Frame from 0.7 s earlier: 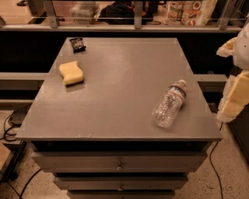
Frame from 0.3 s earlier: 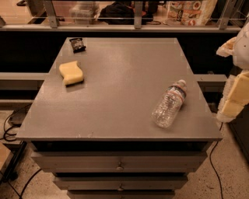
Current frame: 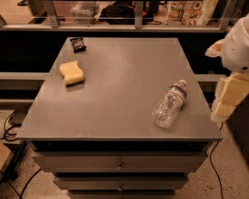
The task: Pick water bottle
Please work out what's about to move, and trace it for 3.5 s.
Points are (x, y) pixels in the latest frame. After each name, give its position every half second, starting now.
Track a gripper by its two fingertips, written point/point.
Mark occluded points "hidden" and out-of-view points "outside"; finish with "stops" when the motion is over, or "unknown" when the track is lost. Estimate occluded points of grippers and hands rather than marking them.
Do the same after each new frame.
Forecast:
clear plastic water bottle: (170, 104) (170, 104) (170, 104) (170, 104) (170, 105) (171, 105) (168, 96) (165, 89)
robot gripper: (217, 119)/(207, 54) (202, 118)/(186, 56) (189, 118)/(170, 61) (180, 120)/(160, 70) (180, 125)/(161, 81) (178, 124)/(164, 92) (172, 110)/(165, 87) (168, 99)/(164, 79)

